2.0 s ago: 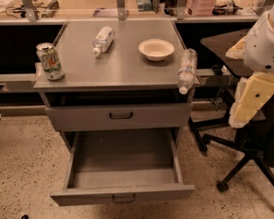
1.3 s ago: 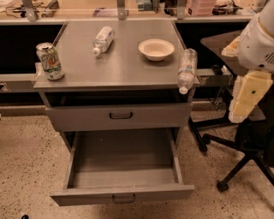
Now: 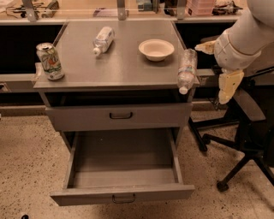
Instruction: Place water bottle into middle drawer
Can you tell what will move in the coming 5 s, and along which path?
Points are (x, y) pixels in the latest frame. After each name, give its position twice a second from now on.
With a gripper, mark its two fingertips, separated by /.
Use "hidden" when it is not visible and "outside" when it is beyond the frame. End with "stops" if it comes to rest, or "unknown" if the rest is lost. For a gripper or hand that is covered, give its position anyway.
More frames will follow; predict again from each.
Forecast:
clear water bottle with red and blue label: (187, 70) (187, 70) (187, 70) (187, 70) (187, 70) (187, 70) (187, 70) (193, 71) (195, 72) stops
robot gripper with yellow fingers: (196, 48)/(222, 103) (177, 56)/(217, 98) (166, 65)/(216, 95) (160, 71)/(214, 92) (160, 72)/(214, 89) (167, 76)/(205, 86) (174, 79)/(197, 83) (180, 78)/(198, 85) (180, 78)/(196, 86) (177, 77)/(192, 87) (176, 76)/(189, 87)

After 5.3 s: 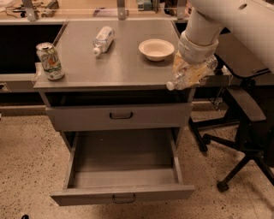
clear water bottle with red and blue label: (194, 74) (193, 78) (189, 92) (179, 105) (170, 118) (159, 127) (152, 128) (146, 131) (138, 145) (132, 160) (131, 163)
robot gripper with yellow fingers: (175, 74)/(188, 86) (175, 78)/(187, 91) (170, 88)/(180, 104) (164, 98)/(171, 114) (158, 108)/(163, 125) (153, 114)/(154, 132) (150, 115)/(148, 132) (146, 118)/(143, 133) (139, 132)/(135, 146) (132, 147)/(129, 160) (132, 151)/(128, 164)

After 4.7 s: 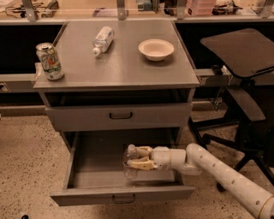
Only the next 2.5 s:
clear water bottle with red and blue label: (131, 163) (132, 163) (133, 164) (134, 165) stops
robot gripper with yellow fingers: (131, 150)/(128, 163) (132, 151)/(129, 164) (133, 152)/(130, 165) (134, 153)/(131, 166) (135, 153)/(132, 169) (137, 145)/(137, 177)

